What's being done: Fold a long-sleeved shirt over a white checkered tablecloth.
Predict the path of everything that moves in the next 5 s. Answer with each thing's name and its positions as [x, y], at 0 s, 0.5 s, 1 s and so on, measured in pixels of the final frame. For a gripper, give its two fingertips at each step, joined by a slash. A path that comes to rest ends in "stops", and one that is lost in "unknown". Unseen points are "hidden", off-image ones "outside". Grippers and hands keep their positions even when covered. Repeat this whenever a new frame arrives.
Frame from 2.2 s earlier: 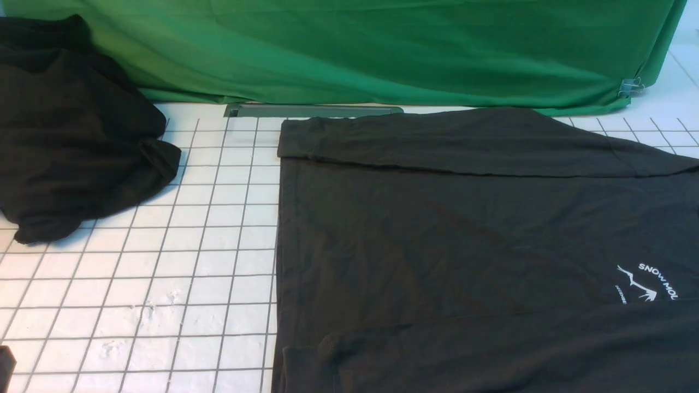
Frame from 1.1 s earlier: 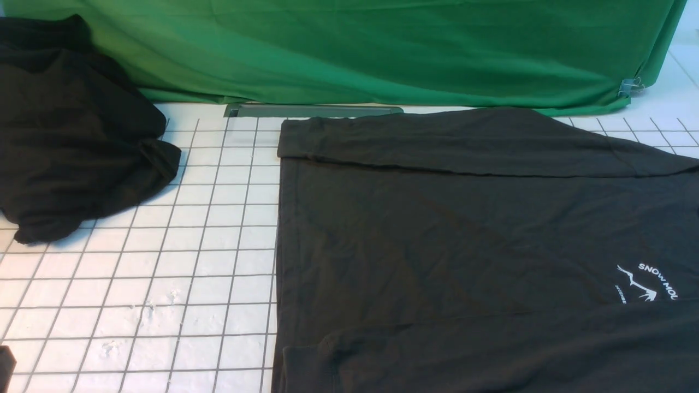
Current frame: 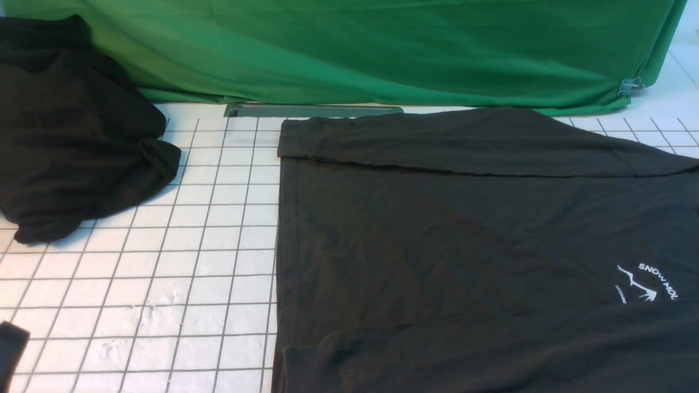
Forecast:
robot's left gripper: [15, 335]/[15, 335] [2, 321]/[2, 320] [39, 255]/[40, 255] [229, 337]/[236, 337] [288, 347]/[320, 352] [304, 355]/[308, 356] [329, 241]/[331, 241] [330, 141]/[331, 140] [291, 150]/[311, 142] [296, 148]/[316, 130] [305, 151]/[318, 135]

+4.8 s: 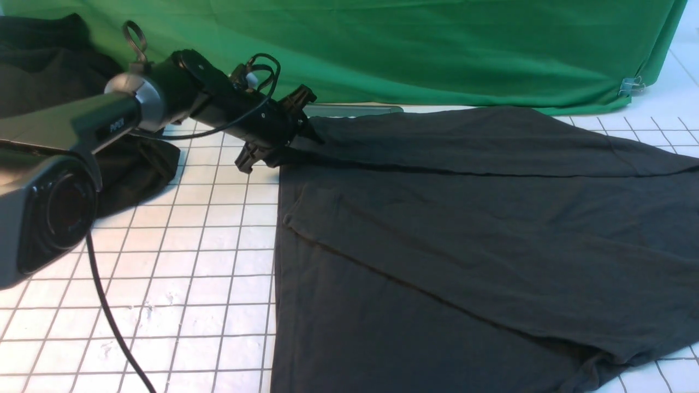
dark long-sleeved shirt: [489, 253] [489, 253] [489, 252] [488, 254] [488, 256] [487, 257] [487, 257] [482, 259] [459, 270] [450, 275] [450, 275]
robot's left gripper: [305, 156]/[320, 139] [311, 151]/[316, 145] [330, 82]/[331, 81] [325, 240]/[326, 240] [290, 262]/[318, 256] [246, 362]/[298, 360] outside [266, 383]/[268, 383] outside outside outside
robot's right gripper: outside outside outside outside outside outside outside outside outside outside outside/[540, 391]

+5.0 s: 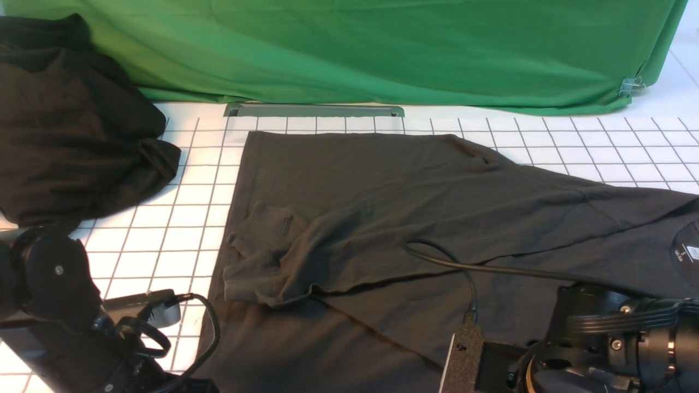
dark long-sleeved shirt: [450, 275] [450, 275] [450, 275] [450, 263] [450, 241] [450, 222] [450, 207] [448, 191] [448, 195] stops
robot's left gripper: outside outside outside [202, 335]/[204, 335] [201, 214]/[203, 213] [235, 166]/[237, 165] [254, 130]/[255, 129] [248, 117]/[249, 116] [246, 127]/[251, 123] [225, 91]/[255, 76] [243, 81]/[244, 81]
robot's right gripper: outside/[540, 391] outside outside [523, 386]/[524, 383] [520, 284]/[521, 281] [525, 203]/[527, 201] [495, 152]/[496, 150] [481, 129]/[484, 127] [459, 142]/[476, 124] [586, 65]/[590, 62] outside

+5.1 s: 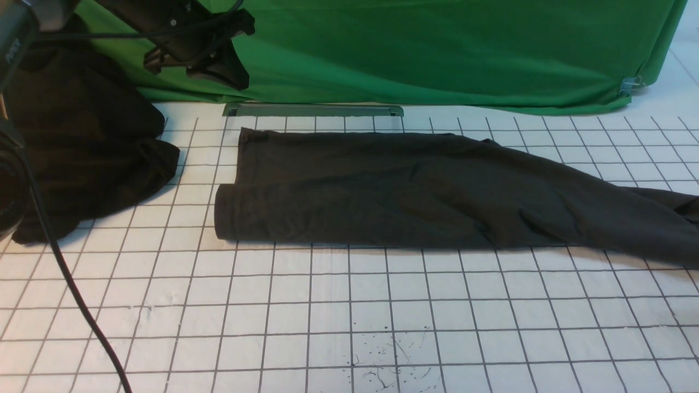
dark long-sleeved shirt: [448, 196] [448, 196] [448, 196] [449, 197] [450, 197] [450, 197] [454, 196] [461, 195] [462, 198] [467, 199] [473, 200]
robot's left gripper: [243, 81]/[243, 81] [244, 81]/[244, 81] [244, 81]/[244, 81] [244, 81]/[244, 81] [244, 81]/[244, 81] [244, 81]/[244, 81] [244, 80]/[244, 80] [244, 79]/[244, 79] [233, 85]/[239, 83] [224, 88]/[249, 80] [232, 86]/[255, 77]
robot's right gripper: outside outside [684, 228]/outside [678, 249]/outside [696, 250]/outside outside outside outside outside [696, 223]/outside outside

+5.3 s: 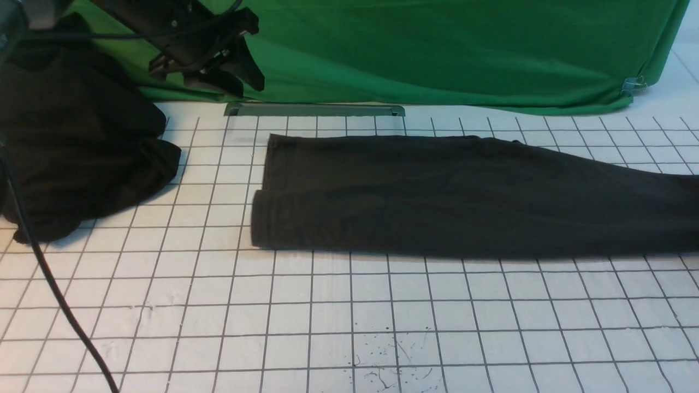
dark long-sleeved shirt: [476, 201] [486, 197] [495, 193] [492, 191] [440, 199] [417, 202] [417, 202] [417, 202] [422, 210] [437, 279] [437, 296]
robot's left gripper: [242, 90]/[259, 82] [285, 125]/[291, 121] [317, 240]/[319, 239] [271, 174]/[273, 173] [211, 127]/[213, 126] [205, 139]/[209, 137] [261, 235]/[294, 227] [293, 259]/[321, 253] [320, 256]/[321, 255] [322, 328]/[323, 328] [311, 355]/[313, 355]
robot's right gripper: outside outside outside [671, 33]/[674, 33] [366, 90]/[370, 90] [338, 145]/[379, 142] [518, 161]/[569, 154] [496, 270]/[538, 265] [521, 272]/[525, 270] [566, 342]/[571, 341] [561, 383]/[581, 378]

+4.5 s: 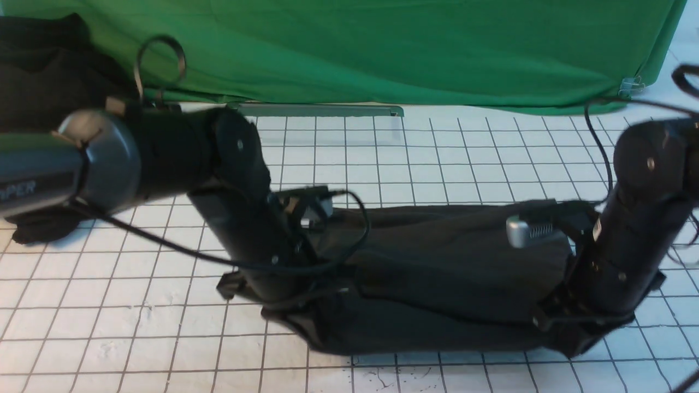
dark long-sleeved shirt: [437, 279] [437, 296] stops
robot's left gripper: [322, 328]/[323, 328] [311, 355]/[313, 355] [276, 337]/[323, 339] [268, 310]/[321, 314] [280, 294]/[320, 297] [304, 280]/[306, 280] [310, 253]/[310, 253] [311, 249]/[311, 249] [311, 239]/[311, 239] [234, 190]/[234, 190] outside
robot's right gripper: [566, 342]/[571, 341] [561, 383]/[581, 378] [615, 360]/[645, 348] outside outside outside outside outside outside outside outside

